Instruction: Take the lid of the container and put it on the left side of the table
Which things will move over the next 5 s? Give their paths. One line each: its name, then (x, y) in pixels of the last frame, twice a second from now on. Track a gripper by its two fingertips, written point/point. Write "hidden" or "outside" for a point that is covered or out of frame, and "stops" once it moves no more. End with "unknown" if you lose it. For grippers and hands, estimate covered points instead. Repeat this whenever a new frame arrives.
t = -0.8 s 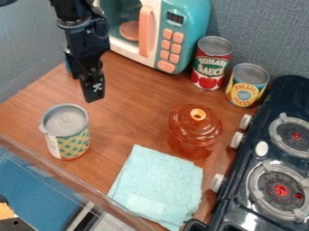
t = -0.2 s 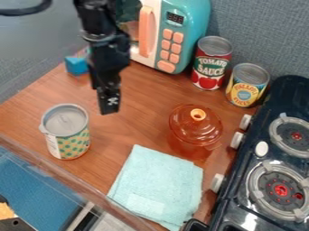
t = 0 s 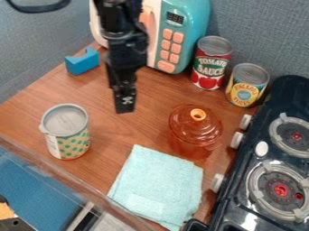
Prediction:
transparent orange lid: (196, 124) (196, 124) (196, 124) (196, 124) (196, 122) (184, 117) (141, 86) (75, 77) (11, 101) (2, 105) (14, 107)
black robot gripper: (125, 111)/(122, 100) (169, 114)/(168, 103) (197, 118)/(197, 107) (198, 123)/(198, 112) (198, 120)/(198, 113) (186, 115)/(186, 108) (141, 83)/(140, 77) (76, 74)/(74, 68) (11, 98)/(9, 92) (2, 102)/(2, 96) (14, 104)/(13, 98)

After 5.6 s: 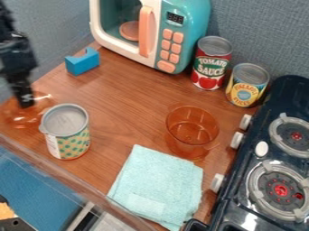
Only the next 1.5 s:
black robot gripper: (28, 106)/(26, 100) (29, 109)/(27, 102) (31, 112)/(28, 104) (32, 114)/(29, 106)

